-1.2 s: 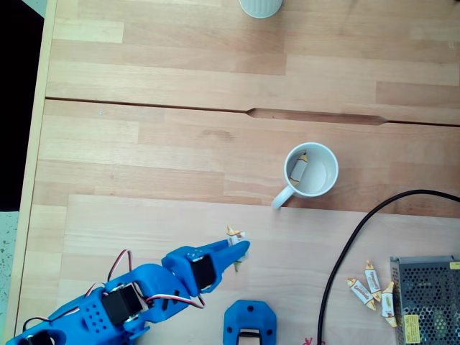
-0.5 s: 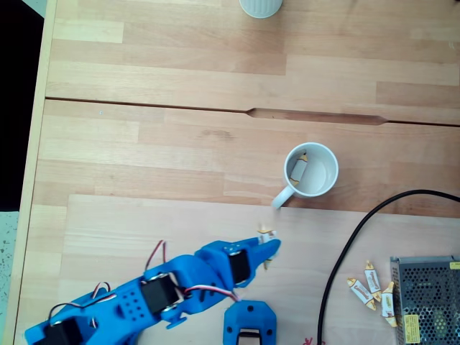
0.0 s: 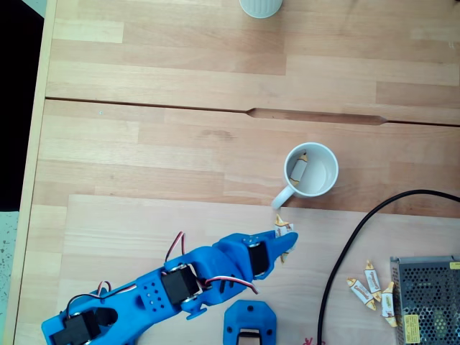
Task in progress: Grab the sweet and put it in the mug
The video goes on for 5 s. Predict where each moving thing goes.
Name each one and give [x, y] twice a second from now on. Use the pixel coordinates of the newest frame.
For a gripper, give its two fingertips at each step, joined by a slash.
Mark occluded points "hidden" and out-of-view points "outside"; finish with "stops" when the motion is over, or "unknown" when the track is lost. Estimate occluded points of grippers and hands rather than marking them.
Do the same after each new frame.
white and gold wrapped sweet: [284, 238] [285, 239] [286, 241] [286, 241] [285, 241] [284, 241] [289, 255] [295, 273] [295, 269] [282, 235] [263, 200]
white mug: [309, 172] [309, 172] [309, 172] [309, 172] [285, 174] [254, 177] [248, 178] stops
white and gold wrapped sweet: [299, 170] [299, 170] [299, 170] [299, 170] [278, 171] [251, 173] [246, 173] stops
gripper: [286, 233]/[291, 233] [286, 234]/[292, 234] [288, 235]/[293, 236] [288, 235]/[293, 236] [288, 235]/[293, 236] [287, 235]/[293, 236] [284, 236]/[290, 237] [293, 259]/[299, 260] [303, 281]/[308, 283] [287, 234]/[292, 234] [261, 190]/[266, 189]

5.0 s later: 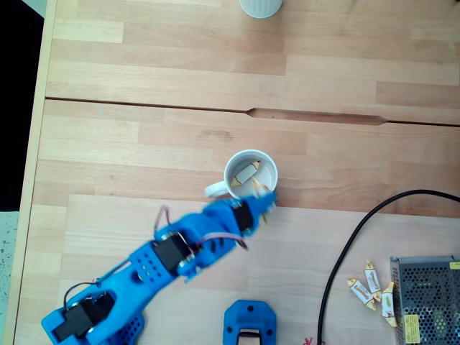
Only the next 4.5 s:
white and gold wrapped sweet: [263, 200] [251, 183] [252, 183] [244, 182] [239, 180] stops
gripper: [261, 190]/[266, 189] [252, 179]/[257, 177] [252, 180]/[257, 178] [253, 179]/[266, 174] [252, 179]/[259, 177] [241, 185]/[242, 185] [173, 207]/[174, 207] [136, 217]/[136, 216] [132, 209]/[132, 209] [132, 209]/[132, 209]

